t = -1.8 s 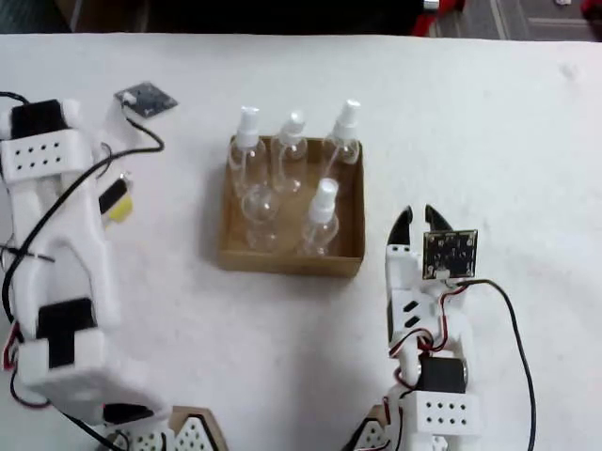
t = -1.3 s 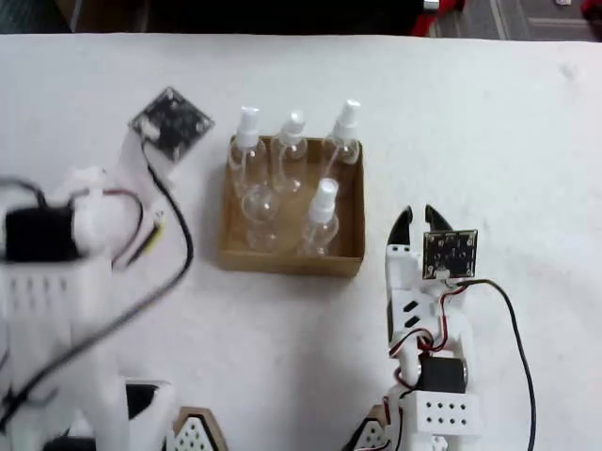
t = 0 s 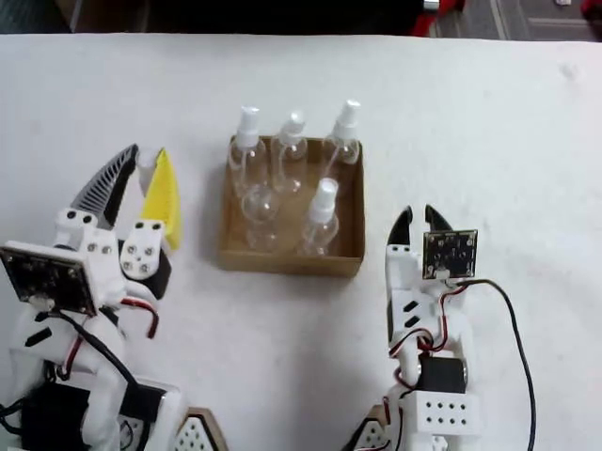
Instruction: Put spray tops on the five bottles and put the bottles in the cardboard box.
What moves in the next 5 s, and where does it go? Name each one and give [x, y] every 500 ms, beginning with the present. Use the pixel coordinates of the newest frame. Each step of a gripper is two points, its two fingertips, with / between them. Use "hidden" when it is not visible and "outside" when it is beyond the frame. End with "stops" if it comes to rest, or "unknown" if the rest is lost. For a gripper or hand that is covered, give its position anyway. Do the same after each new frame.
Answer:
white spray top: [147, 170] [175, 144] [202, 118] [226, 98] [236, 100] [242, 104] [240, 106] [244, 118] [250, 133] [254, 147] [256, 162]
left gripper: [136, 145]/[163, 148] [165, 119]/[191, 122] [194, 92]/[220, 96] [219, 71]/[244, 75] [229, 70]/[253, 75] [237, 75]/[261, 80] [234, 78]/[259, 83] [239, 90]/[263, 96] [246, 106]/[268, 112] [251, 122]/[273, 127] [252, 138]/[273, 142]

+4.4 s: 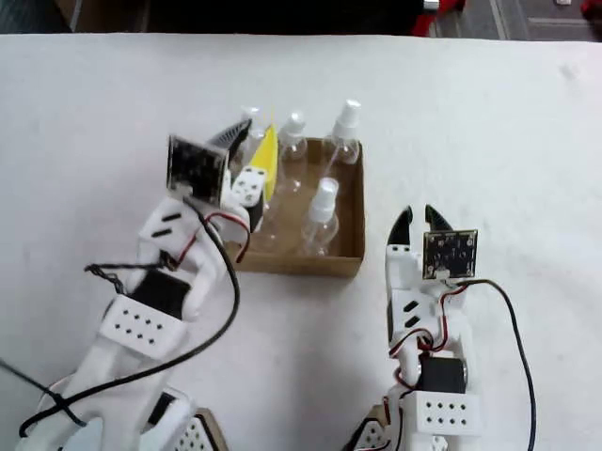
white spray top: [254, 145] [256, 159] [256, 167] [260, 179] [256, 192] stops
left gripper: [251, 118]/[273, 124] [252, 135]/[273, 139] [253, 145]/[273, 149] [252, 147]/[294, 156] [219, 146]/[274, 155] [159, 156]/[209, 160] [111, 175]/[140, 176] [63, 205]/[72, 205] [50, 256]/[58, 259] [73, 257]/[80, 260] [123, 228]/[129, 230]
right gripper: [409, 206]/[428, 205] [409, 206]/[428, 205] [409, 206]/[428, 205] [409, 206]/[428, 205] [409, 206]/[428, 205] [410, 206]/[428, 205] [410, 207]/[429, 206] [412, 206]/[430, 204] [428, 231]/[452, 227] [440, 265]/[467, 258] [407, 236]/[430, 230]

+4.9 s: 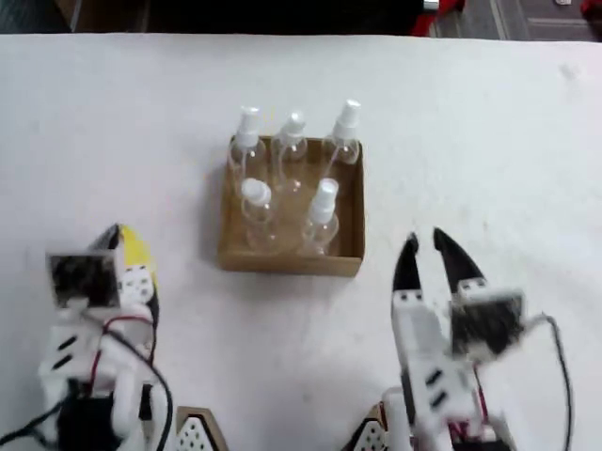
left gripper: [118, 224]/[123, 225] [143, 246]/[150, 246] [150, 310]/[156, 311] [148, 320]/[153, 321] stops
right gripper: [413, 233]/[436, 227] [382, 246]/[404, 242] [378, 309]/[402, 304] [378, 312]/[402, 307] stops

